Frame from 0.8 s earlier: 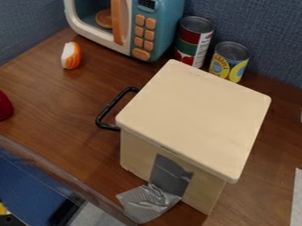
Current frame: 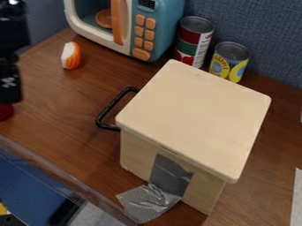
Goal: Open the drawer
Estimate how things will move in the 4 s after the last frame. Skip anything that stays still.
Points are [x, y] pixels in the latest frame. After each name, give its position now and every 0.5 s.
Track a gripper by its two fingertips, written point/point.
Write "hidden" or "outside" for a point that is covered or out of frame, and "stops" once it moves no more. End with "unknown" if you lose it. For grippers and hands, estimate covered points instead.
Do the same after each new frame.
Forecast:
wooden drawer with red front and black handle: [181, 134] [181, 134] [181, 134] [181, 134] [181, 134] [177, 132] [155, 121] [142, 115] [135, 111]
black robot gripper: [11, 102]/[0, 83] [59, 110]/[39, 90] [93, 110]/[72, 92] [112, 111]/[92, 93] [112, 120]/[95, 103] [107, 120]/[98, 111] [83, 109]/[75, 103] [71, 99]/[64, 94] [65, 94]/[57, 89]

